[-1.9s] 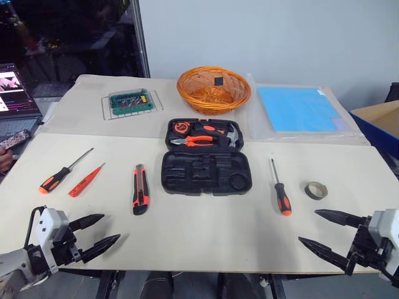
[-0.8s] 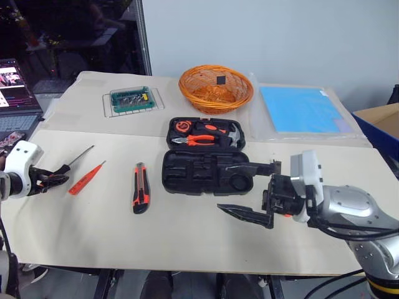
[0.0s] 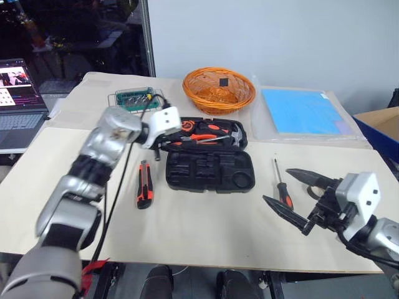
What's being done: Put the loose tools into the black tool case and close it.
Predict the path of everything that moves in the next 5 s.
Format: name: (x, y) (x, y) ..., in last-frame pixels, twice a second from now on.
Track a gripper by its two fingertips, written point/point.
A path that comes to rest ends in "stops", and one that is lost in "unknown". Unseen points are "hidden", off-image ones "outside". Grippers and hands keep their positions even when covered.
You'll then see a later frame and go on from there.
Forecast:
black and orange screwdriver: (197, 142) (198, 154) (198, 156) (199, 157) (199, 157) (197, 156) (196, 157) (196, 157) (196, 160) stops
black and orange screwdriver: (283, 188) (284, 188) (284, 188) (285, 188) (285, 188) (276, 163) (234, 158) (221, 162) (220, 166) (217, 168) (214, 171)
left gripper: (189, 143)/(188, 148) (190, 151)/(188, 156) (193, 142)/(190, 149) (202, 154)/(204, 173) (212, 167)/(217, 197) (205, 158)/(213, 187) (170, 169)/(182, 193) (162, 172)/(174, 196) (159, 172)/(172, 195) (150, 171)/(166, 192) (142, 169)/(160, 188)
right gripper: (286, 170)/(262, 196) (295, 175)/(267, 198) (294, 172)/(266, 196) (291, 182)/(274, 197) (289, 192)/(282, 197) (285, 173)/(280, 179) (246, 159)/(244, 165) (234, 159)/(232, 165) (234, 163)/(233, 169) (231, 166)/(229, 172) (227, 170)/(224, 174)

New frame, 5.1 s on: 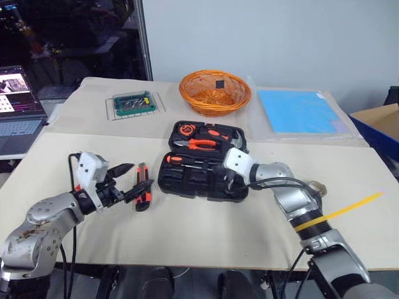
black tool case: (205, 161) (209, 161) (213, 161) stops
black and orange screwdriver: (193, 161) (197, 161) (201, 161) stops
black and orange screwdriver: (213, 171) (218, 171) (223, 171) stops
orange voltage tester pen: (86, 181) (114, 169) (142, 157) (187, 159) (194, 169) stops
orange and black utility knife: (143, 188) (146, 186) (149, 185) (150, 185) (149, 186) (149, 186) (149, 186) (150, 186) (150, 185) (151, 185) (169, 183)
left gripper: (135, 164)/(154, 181) (144, 158)/(156, 170) (153, 151)/(159, 160) (183, 156)/(183, 164) (191, 166)/(188, 172) (193, 165)/(190, 172) (196, 154)/(195, 159) (196, 163)/(194, 167) (177, 176)/(181, 180) (145, 193)/(160, 196) (159, 187)/(168, 192)
right gripper: (225, 169)/(223, 174) (236, 168)/(229, 182) (247, 166)/(235, 191) (264, 167)/(247, 198) (271, 169)/(251, 200) (271, 171)/(250, 202) (271, 168)/(250, 199) (269, 167)/(249, 198) (264, 165)/(247, 196) (257, 163)/(243, 194) (268, 167)/(251, 197)

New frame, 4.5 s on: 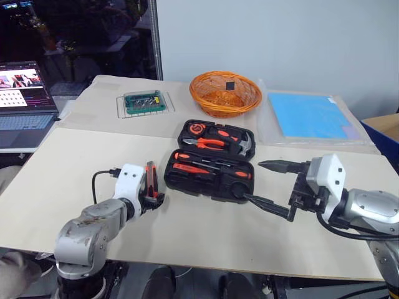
orange and black utility knife: (151, 185) (169, 183) (188, 182) (200, 185) stops
left gripper: (145, 193)/(160, 196) (159, 187)/(168, 192) (173, 180)/(176, 188) (182, 178)/(181, 189) (185, 176)/(182, 186) (188, 173)/(186, 185) (196, 167)/(195, 172) (197, 173)/(195, 177) (212, 176)/(210, 183) (221, 176)/(221, 202) (225, 167)/(231, 194)
right gripper: (257, 163)/(243, 194) (268, 167)/(251, 197) (278, 171)/(259, 200) (287, 175)/(267, 203) (288, 174)/(266, 203) (287, 174)/(265, 203) (284, 173)/(263, 202) (288, 176)/(266, 205) (305, 176)/(284, 198) (324, 192)/(315, 197) (327, 194)/(323, 199)

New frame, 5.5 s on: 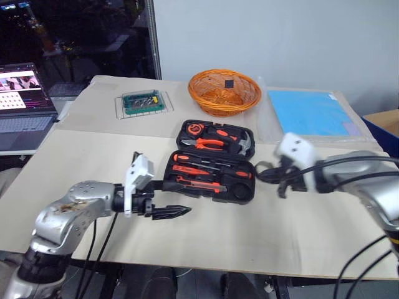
black tool case: (212, 162) (216, 161) (217, 163) (214, 163) (214, 170) (217, 180) (219, 191) (219, 190) (219, 186) (218, 193) (213, 214)
black and orange screwdriver: (201, 161) (204, 161) (204, 162) (201, 162) (202, 169) (204, 179) (206, 190) (206, 189) (206, 185) (204, 191) hidden
black and orange screwdriver: (222, 170) (225, 170) (226, 173) (223, 173) (224, 179) (228, 190) (231, 200) (231, 200) (228, 197) (224, 206) hidden
orange voltage tester pen: (193, 171) (196, 170) (196, 172) (193, 172) (194, 179) (195, 191) (197, 203) (197, 202) (195, 196) (191, 201) hidden
orange and black utility knife: (198, 184) (201, 184) (200, 186) (197, 187) (198, 195) (201, 209) (204, 222) (203, 221) (200, 214) (193, 219) hidden
roll of black tape: (265, 171) (247, 189) (245, 195) (241, 196) (244, 203) (249, 215) (255, 227) (253, 227) (248, 224) (242, 235) hidden
left gripper: (186, 186)/(192, 209) (171, 184)/(178, 207) (168, 165)/(178, 181) (180, 151)/(184, 156) (186, 153)/(187, 157) (185, 153)/(186, 157) (185, 153)/(185, 156) (186, 153)/(186, 157) (181, 149)/(180, 154) (170, 159)/(173, 166) (155, 179)/(153, 200)
right gripper: (261, 173)/(257, 178) (245, 191)/(242, 197) (237, 174)/(226, 184) (249, 164)/(246, 169) (247, 169)/(246, 172) (251, 168)/(251, 171) (255, 167)/(255, 170) (259, 170)/(259, 173) (268, 173)/(266, 176) (274, 189)/(272, 192) (271, 238)/(269, 241)

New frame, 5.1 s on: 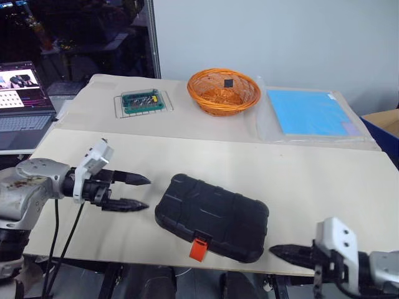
black tool case: (212, 218) (205, 187) (200, 169) (199, 169) (199, 169) (197, 167) stops
left gripper: (152, 183)/(150, 207) (175, 186)/(172, 217) (192, 181)/(190, 208) (189, 185)/(191, 213) (188, 185)/(189, 213) (188, 182)/(189, 209) (188, 181)/(190, 209) (187, 182)/(189, 209) (189, 183)/(192, 210) stops
right gripper: (270, 248)/(269, 250) (242, 207)/(241, 211) (239, 176)/(234, 181) (233, 184)/(217, 198) (225, 185)/(213, 192) (223, 183)/(213, 189) (221, 177)/(211, 185) (220, 178)/(210, 186) (225, 181)/(219, 186) (214, 183)/(211, 185) (212, 171)/(210, 174)

